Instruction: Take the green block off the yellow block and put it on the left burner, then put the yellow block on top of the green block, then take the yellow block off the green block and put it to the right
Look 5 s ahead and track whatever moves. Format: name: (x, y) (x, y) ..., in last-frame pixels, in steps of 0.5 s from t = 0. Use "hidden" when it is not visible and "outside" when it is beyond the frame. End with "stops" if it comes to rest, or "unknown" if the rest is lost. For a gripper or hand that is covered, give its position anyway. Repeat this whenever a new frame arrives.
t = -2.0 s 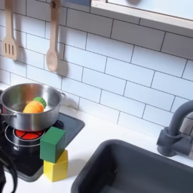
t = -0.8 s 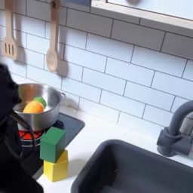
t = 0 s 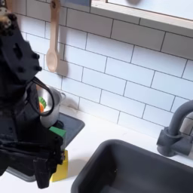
gripper: (22, 171) (32, 157) (39, 147) (42, 137) (38, 137) (37, 136) (39, 136) (41, 138) (44, 142) (47, 144) (48, 146)

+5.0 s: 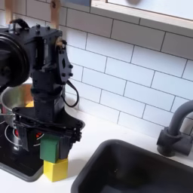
green block: (53, 145) (52, 145) (47, 143) (38, 138) (30, 134) (10, 129) (1, 127) hidden hidden hidden hidden
gripper: (48, 146) (48, 140) (46, 139) (46, 139) (28, 128) (6, 121) outside outside outside outside outside

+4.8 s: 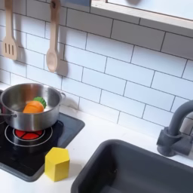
gripper: outside outside outside outside outside outside outside outside outside (5, 123) (31, 129)

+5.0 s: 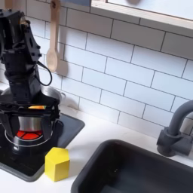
gripper: (31, 129) (49, 136) (57, 141) (56, 142) (57, 151) (57, 154) (57, 155) (55, 156) (54, 160) (53, 162) (53, 162)

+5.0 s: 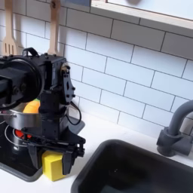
yellow block: (54, 164) (53, 163) (49, 155) (45, 147) (41, 140) (27, 126) (10, 114) (2, 111) hidden hidden hidden
gripper: (53, 162) (52, 163) (53, 159) (52, 154) (41, 138) (26, 121) (8, 111) outside outside outside outside

